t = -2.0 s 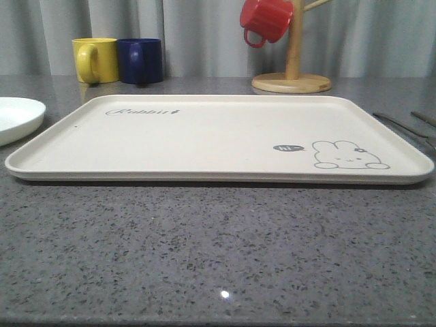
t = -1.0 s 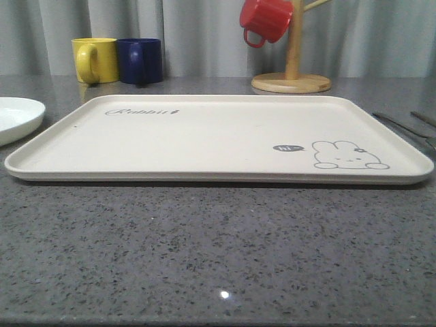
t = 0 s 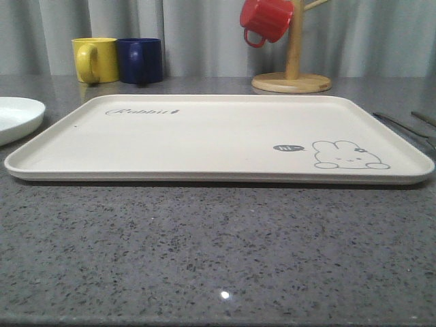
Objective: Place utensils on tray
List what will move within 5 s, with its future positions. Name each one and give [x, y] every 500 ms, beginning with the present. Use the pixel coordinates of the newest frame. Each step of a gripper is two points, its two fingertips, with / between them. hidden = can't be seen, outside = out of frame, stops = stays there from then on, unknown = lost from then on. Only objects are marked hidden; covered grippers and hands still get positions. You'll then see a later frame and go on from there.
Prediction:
white plate: [18, 120] [18, 120] [18, 120] [18, 120] [16, 86] [40, 18] [138, 82] [159, 116] [161, 121] stops
robot's left gripper: outside outside outside outside outside outside [87, 69]/[88, 69] [110, 103]/[110, 103] [100, 105]/[122, 99] [63, 14]/[93, 8] outside

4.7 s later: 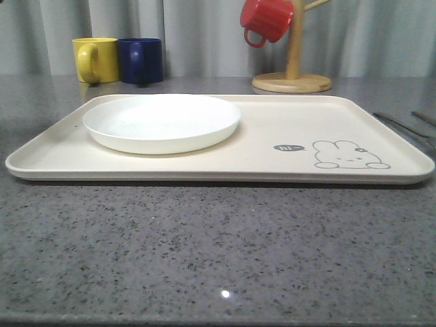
metal fork: [411, 131] [411, 131] [411, 131] [411, 131] [411, 131] [411, 131] [411, 131] [411, 131] [411, 131] [411, 131] [413, 109]
robot's right gripper: outside outside outside outside outside outside outside [429, 110]/outside [409, 132]/outside [413, 138]/outside [427, 118]/[432, 118]

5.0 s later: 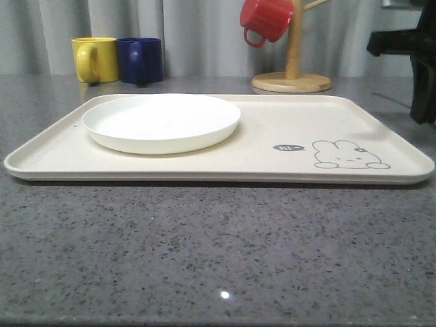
metal fork: [413, 109] [349, 95] [287, 126] [284, 136] stops
pair of metal chopsticks: hidden [424, 119] [424, 119] [424, 119] [424, 119] [424, 119] [424, 119] [424, 119] [424, 119] [424, 119] [424, 82]
robot's right gripper: [427, 118]/[432, 118] [340, 90]/[345, 90] [281, 117]/[285, 118] [272, 127]/[292, 130] [283, 78]/[314, 80] [410, 75]/outside outside outside outside outside outside

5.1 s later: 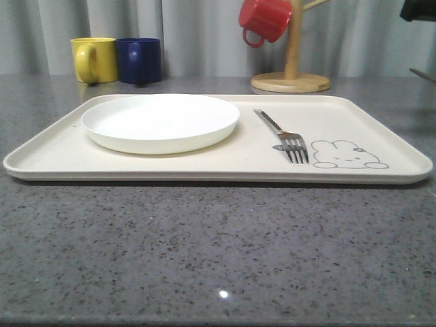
pair of metal chopsticks: [424, 75] [362, 91] [325, 127] [317, 135] [313, 140] stops
metal spoon: hidden hidden hidden hidden hidden hidden hidden hidden hidden [425, 53] [369, 101]
robot's right gripper: outside [346, 79]/[355, 81] [313, 115]/[321, 116] [305, 119]/[321, 122] [329, 101]/[361, 104] outside outside outside outside outside [354, 88]/[360, 88]

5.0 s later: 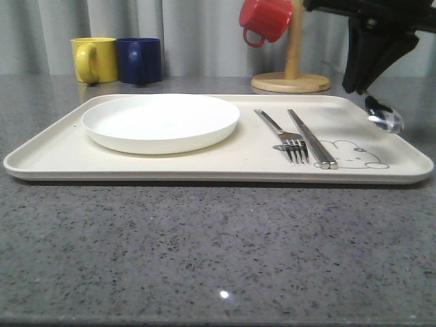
metal spoon: [369, 101] [360, 136] [353, 140] stops
robot's right gripper: [354, 88]/[360, 88] [344, 124]/[353, 125] [338, 99]/[364, 102] outside outside outside outside outside outside outside outside

